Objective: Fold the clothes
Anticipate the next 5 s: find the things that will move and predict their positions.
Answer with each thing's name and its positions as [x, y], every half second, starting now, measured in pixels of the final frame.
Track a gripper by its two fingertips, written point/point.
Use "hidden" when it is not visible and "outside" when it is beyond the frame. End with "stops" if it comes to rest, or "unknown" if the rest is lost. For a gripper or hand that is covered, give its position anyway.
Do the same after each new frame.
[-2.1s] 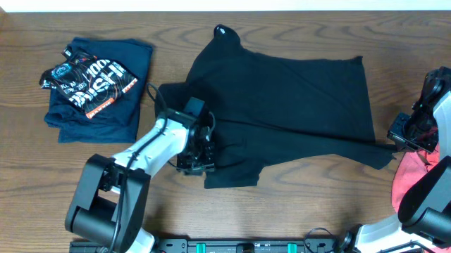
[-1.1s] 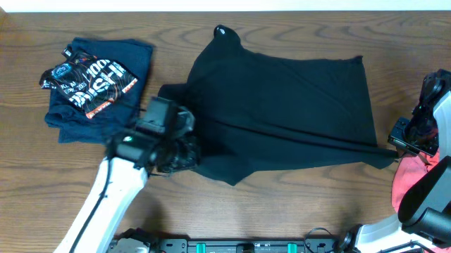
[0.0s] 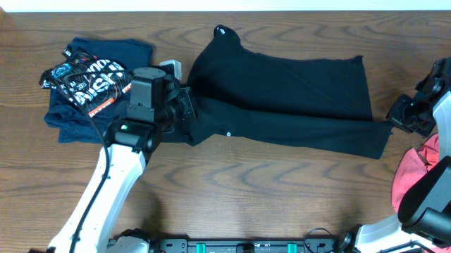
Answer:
black polo shirt: [273, 99] [273, 98] [272, 97] [272, 97] [272, 97] [272, 98] [271, 110] [271, 126] stops
robot's left gripper: [193, 94]/[194, 94] [194, 82]/[195, 82] [189, 81]/[204, 79] [182, 111]/[199, 109] [180, 114]/[196, 112] [181, 125]/[197, 124] [171, 151]/[187, 151] [163, 148]/[186, 147] [177, 76]/[206, 79] [202, 55]/[226, 59] [212, 59]/[227, 62]
robot's right gripper: [396, 123]/[396, 123] [386, 104]/[386, 104] [379, 108]/[379, 108] [373, 105]/[374, 105] [367, 113]/[377, 118] [360, 136]/[370, 141] [380, 167]/[380, 167] [383, 168]/[383, 169] [379, 123]/[397, 134] [376, 126]/[392, 137] [377, 127]/[391, 136]

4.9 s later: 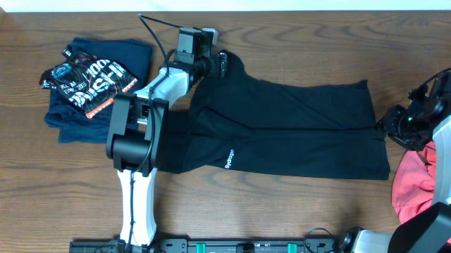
robot's left gripper: [208, 58]/[227, 61] [218, 59]/[228, 61] [224, 60]/[224, 60] [220, 63]/[221, 63] [219, 68]/[220, 68] [219, 68]/[220, 68] [219, 68]/[219, 68] [215, 75]/[216, 75] stops
robot's right gripper: [376, 126]/[392, 136] [377, 126]/[390, 134] [382, 120]/[390, 125] [370, 83]/[387, 89] [354, 77]/[369, 83] [359, 80]/[362, 81] [365, 89]/[365, 89] [374, 79]/[384, 85] [357, 81]/[369, 88] [362, 80]/[366, 82] [361, 84]/[361, 84]

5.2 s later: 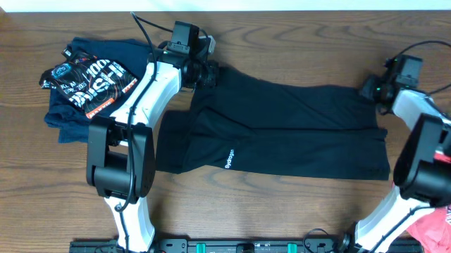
black polo shirt: [270, 129] [271, 136] [271, 143] [271, 145] stops
robot's left gripper: [214, 79]/[215, 79] [205, 102]/[206, 102] [199, 126]/[200, 126] [190, 133]/[191, 133] [183, 146]/[193, 146] [185, 138]/[198, 138] [215, 134]/[228, 137] [222, 128]/[233, 131] [201, 114]/[215, 116] [194, 122]/[209, 124] [195, 128]/[207, 130]
robot's right gripper: [370, 89]/[370, 89] [382, 106]/[382, 106] [392, 133]/[392, 133] [400, 142]/[400, 142] [401, 145]/[401, 145] [397, 145]/[407, 150] [383, 141]/[394, 147] stops

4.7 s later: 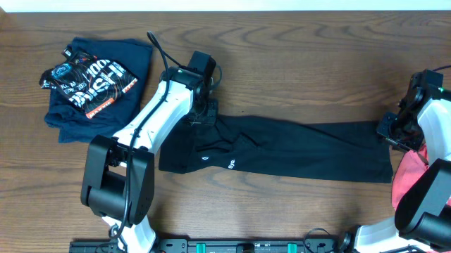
black polo shirt: [273, 147] [273, 148] [273, 150] [272, 150] [272, 150] [272, 150] [272, 150] [272, 150] [272, 150] [275, 150] [293, 147]
robot's left gripper: [195, 120]/[209, 122] [200, 130]/[201, 130] [187, 145]/[202, 146] [183, 119]/[190, 119] [195, 132]/[197, 132] [184, 141]/[186, 140] [178, 124]/[182, 124] [166, 133]/[176, 131] stops
robot's right gripper: [382, 141]/[393, 147] [381, 143]/[392, 148] [381, 143]/[392, 148] [381, 143]/[392, 149] [380, 143]/[392, 149] [379, 143]/[393, 150] [374, 139]/[396, 147] [369, 143]/[389, 148] [366, 145]/[381, 147] [372, 145]/[372, 145] [402, 131]/[402, 131]

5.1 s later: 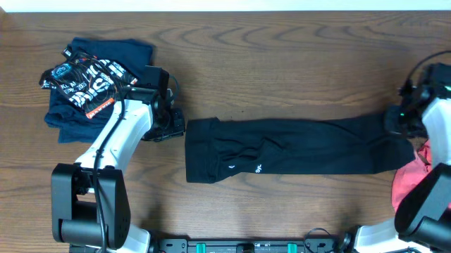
black polo shirt: [297, 147] [274, 148] [270, 148] [270, 148] [270, 148] [270, 148] [270, 148] [270, 148] [270, 148] [272, 147] [274, 145]
robot's left gripper: [169, 134]/[179, 133] [169, 135]/[179, 133] [169, 135]/[179, 133] [169, 135]/[179, 134] [169, 135]/[179, 134] [169, 135]/[179, 134] [165, 139]/[183, 136] [187, 141]/[208, 137] [200, 145]/[224, 144] [206, 149]/[227, 148] [216, 146]/[217, 146]
robot's right gripper: [394, 131]/[395, 131] [343, 129]/[345, 129] [322, 130]/[324, 130] [302, 132]/[317, 131] [327, 136]/[339, 137] [299, 147]/[311, 148] [281, 144]/[293, 143] [312, 119]/[331, 120] [313, 122]/[332, 123] stops

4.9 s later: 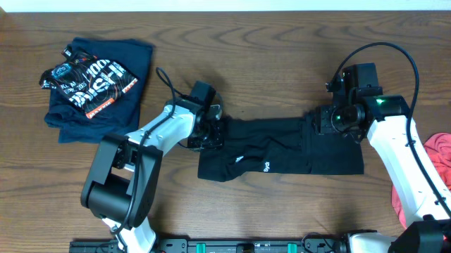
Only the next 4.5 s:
black polo shirt: [280, 146] [249, 138] [230, 132] [236, 130] [252, 134] [256, 134] stops
robot's left gripper: [218, 147]/[219, 147] [198, 138]/[199, 138] [170, 108]/[170, 108] [201, 97]/[202, 97] [252, 108]/[252, 108] [274, 119]/[274, 119] [269, 113]/[288, 119] [199, 82]/[219, 82] [206, 100]/[224, 100] [206, 103]/[224, 103]
robot's right gripper: [313, 123]/[333, 124] [315, 123]/[334, 124] [317, 128]/[330, 129] [295, 135]/[307, 134] [294, 135]/[306, 134] [293, 135]/[306, 134] [294, 138]/[310, 138] [293, 105]/[309, 105] [270, 141]/[286, 140] [263, 158]/[263, 158]

